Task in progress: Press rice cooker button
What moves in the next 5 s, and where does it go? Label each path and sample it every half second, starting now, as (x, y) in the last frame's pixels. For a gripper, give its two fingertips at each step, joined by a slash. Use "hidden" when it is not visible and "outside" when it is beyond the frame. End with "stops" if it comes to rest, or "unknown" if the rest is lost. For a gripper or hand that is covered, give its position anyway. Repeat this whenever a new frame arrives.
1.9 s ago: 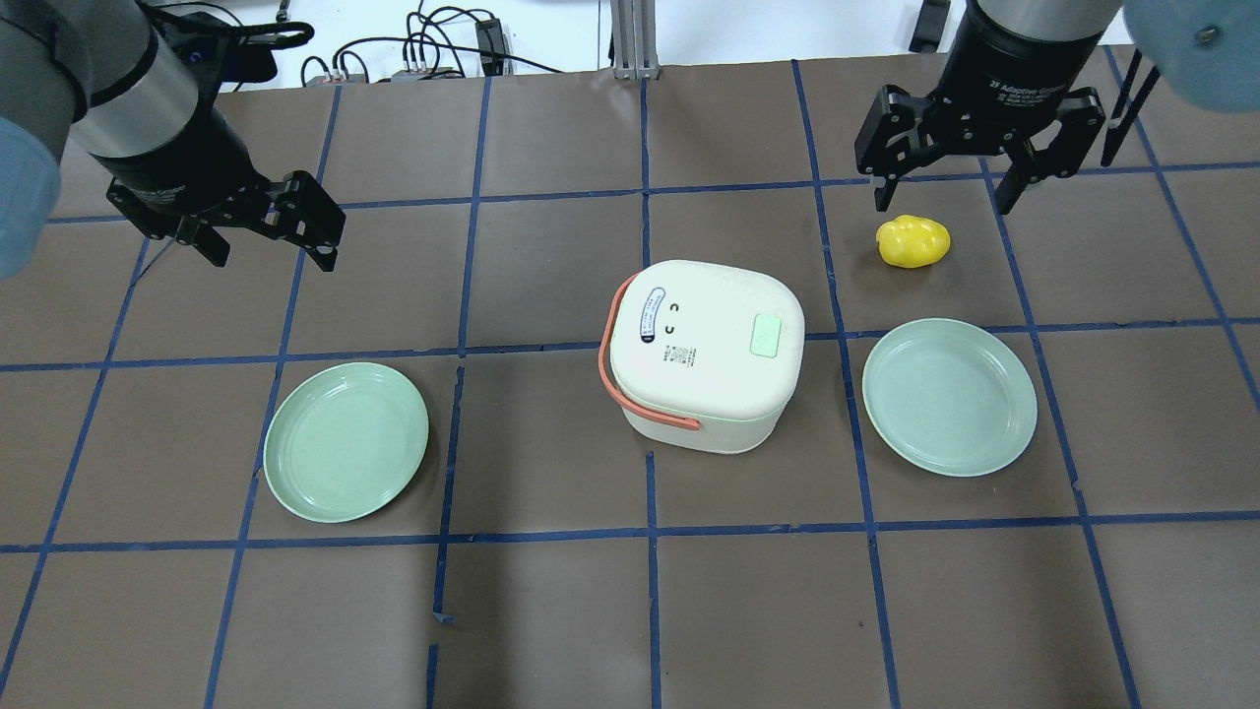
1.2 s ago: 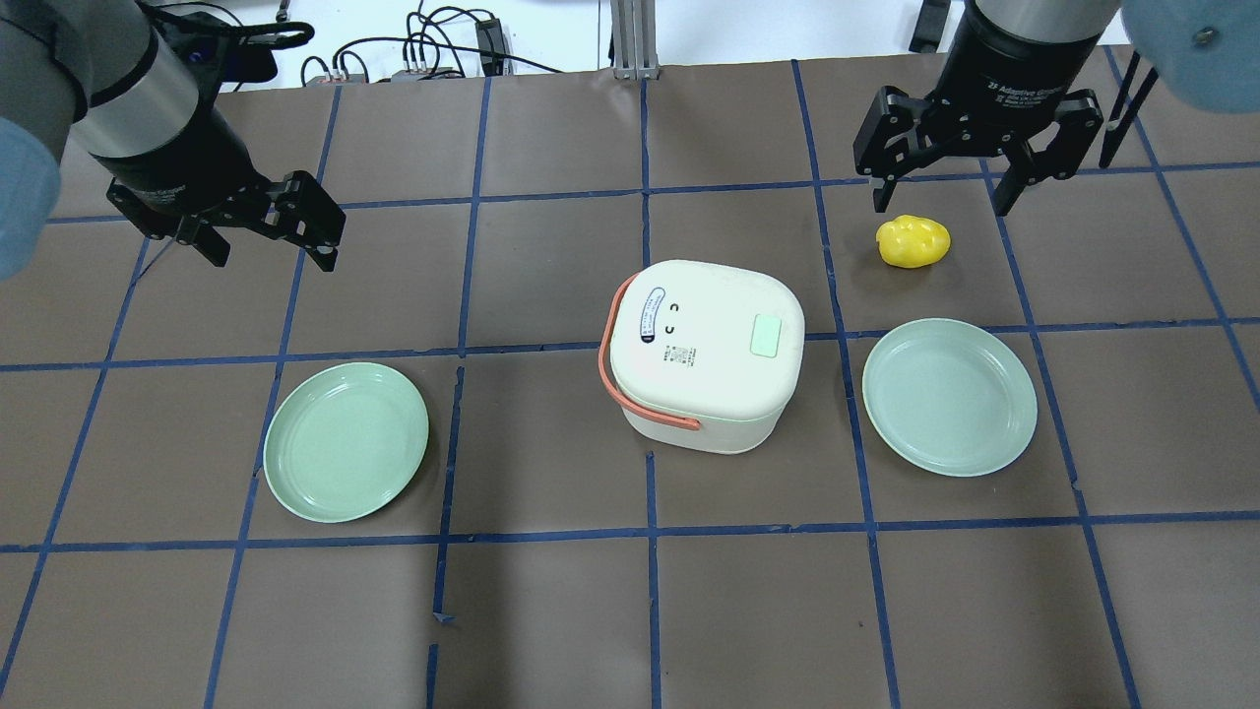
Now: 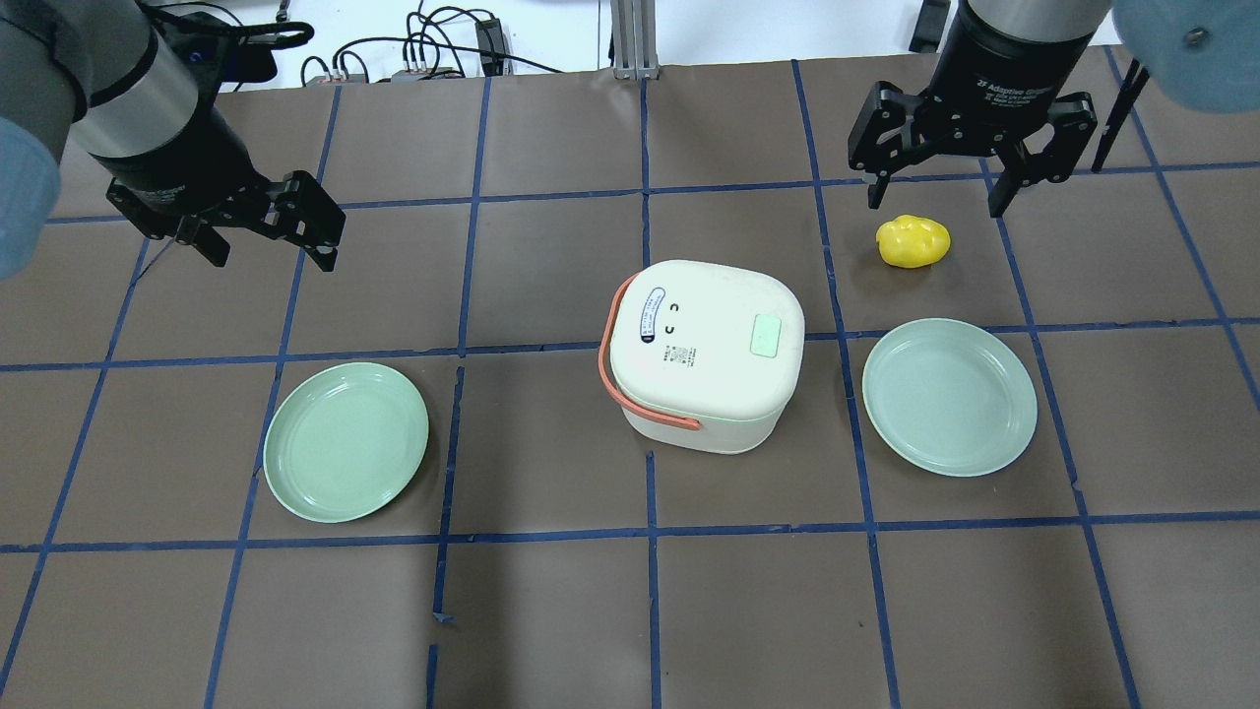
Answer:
robot's right gripper: (872, 201)/(984, 208) (866, 207)/(972, 214) (826, 221)/(903, 229) (786, 286)/(791, 286) (775, 302)/(779, 303) (770, 316)/(774, 317) (769, 323)/(772, 324) stops

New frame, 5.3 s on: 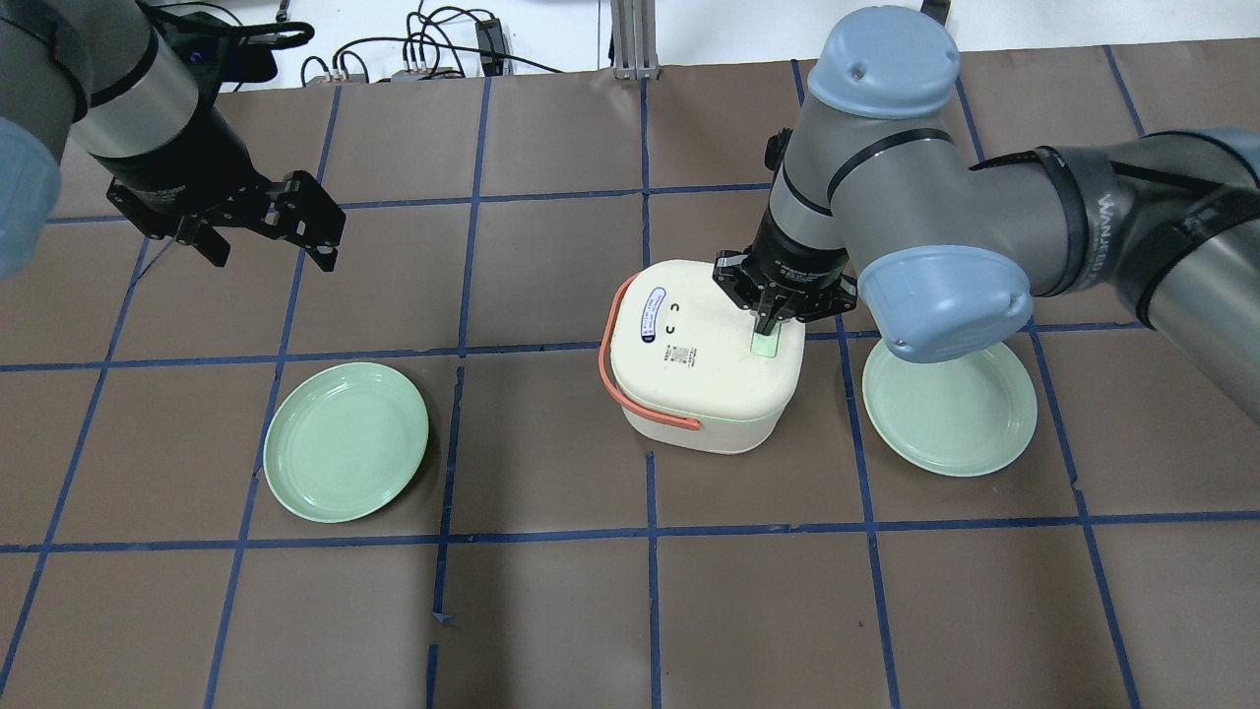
robot's right gripper: (764, 325)/(768, 326) (764, 328)/(769, 329) (765, 333)/(770, 334) (765, 335)/(769, 335) (763, 336)/(768, 337) (765, 325)/(771, 327) (767, 327)/(772, 328) (764, 301)/(774, 303) (843, 228)/(868, 229) (938, 195)/(982, 192) (911, 171)/(1022, 167)

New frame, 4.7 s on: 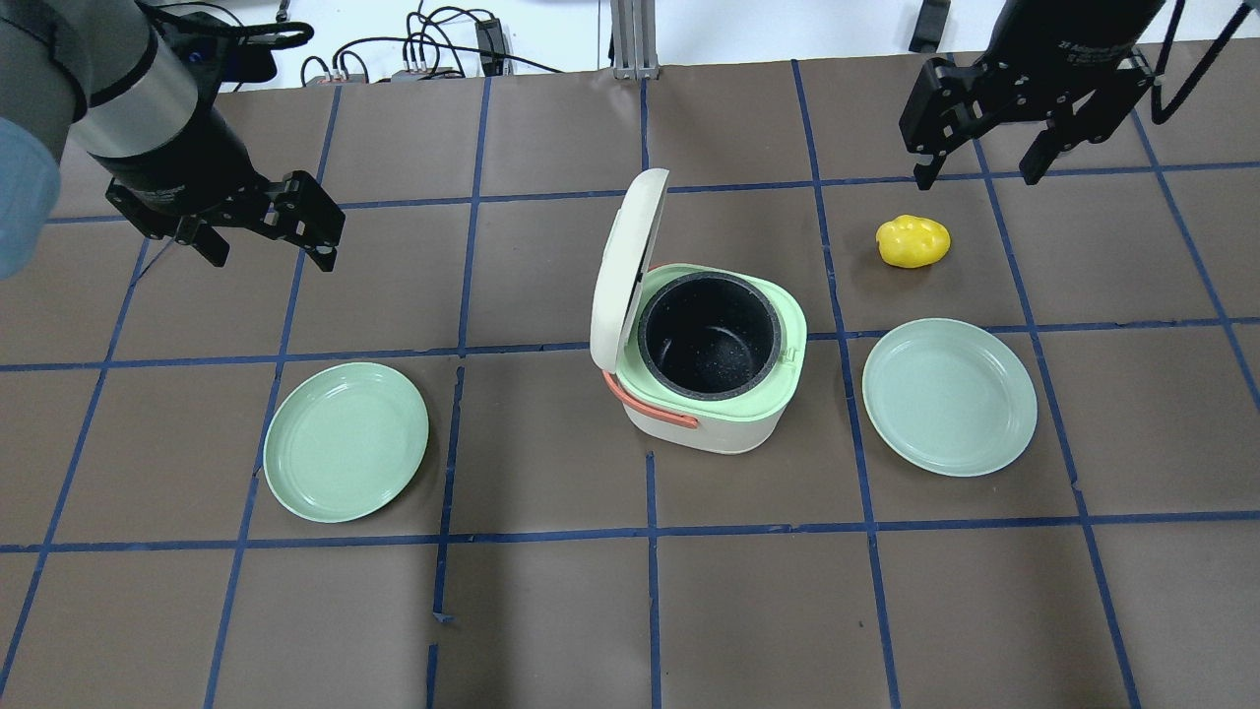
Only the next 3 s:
robot's right gripper: (930, 184)/(1010, 180) (892, 168)/(1003, 165) (880, 186)/(990, 185) stops

